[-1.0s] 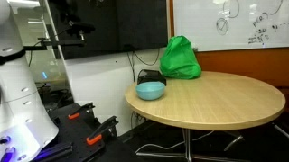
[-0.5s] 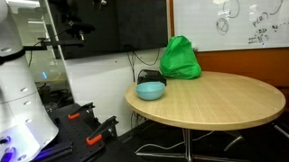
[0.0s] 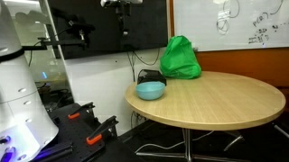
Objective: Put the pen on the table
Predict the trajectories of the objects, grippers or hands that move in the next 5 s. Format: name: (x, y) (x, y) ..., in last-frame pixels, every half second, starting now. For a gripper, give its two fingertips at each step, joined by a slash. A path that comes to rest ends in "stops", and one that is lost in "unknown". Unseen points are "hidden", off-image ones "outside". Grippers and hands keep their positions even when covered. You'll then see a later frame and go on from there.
white marker pen: hidden hidden hidden hidden hidden (150, 90) (155, 85) (164, 78) (174, 79) (182, 80) (188, 92)
gripper: (125, 39)/(121, 37) (134, 63)/(133, 61) (140, 75)/(140, 72) (144, 86)/(145, 83) (146, 92)/(148, 89) (149, 93)/(150, 92) (148, 88)/(149, 87) (159, 80)/(160, 79) (171, 83)/(172, 82) (180, 83)/(182, 83) (184, 87)/(191, 85)

